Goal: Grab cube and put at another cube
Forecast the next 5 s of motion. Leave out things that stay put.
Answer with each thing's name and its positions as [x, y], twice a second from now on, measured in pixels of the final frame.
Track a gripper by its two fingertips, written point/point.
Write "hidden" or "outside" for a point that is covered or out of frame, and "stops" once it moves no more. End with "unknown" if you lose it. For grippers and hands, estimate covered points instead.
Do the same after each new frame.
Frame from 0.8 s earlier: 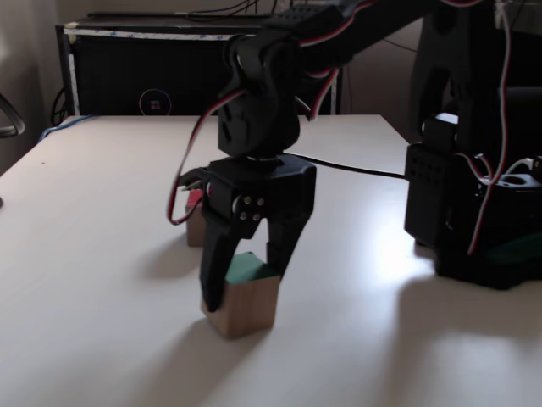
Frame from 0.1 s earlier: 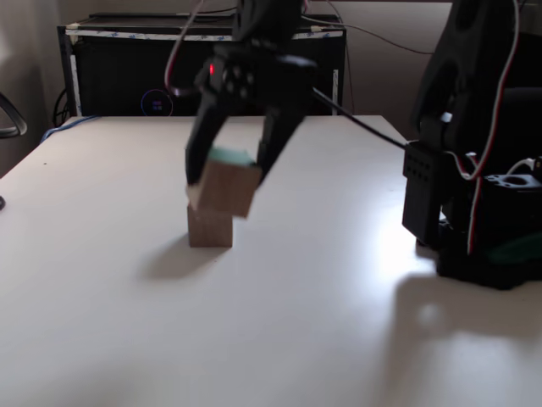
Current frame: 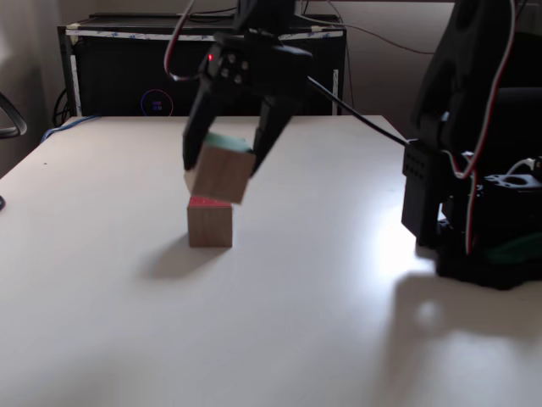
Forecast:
wooden cube with green top: [220, 168] [225, 144] [229, 131] [225, 157] [218, 171] [210, 174] stops
gripper: [241, 180]/[195, 174] [243, 146]/[202, 138] [247, 143]/[208, 135] [245, 173]/[205, 169] [238, 180]/[198, 177] [229, 187]/[189, 184] [228, 186]/[188, 183] [239, 179]/[175, 177] [262, 77]/[233, 55] [285, 140]/[285, 140] [294, 227]/[294, 227]

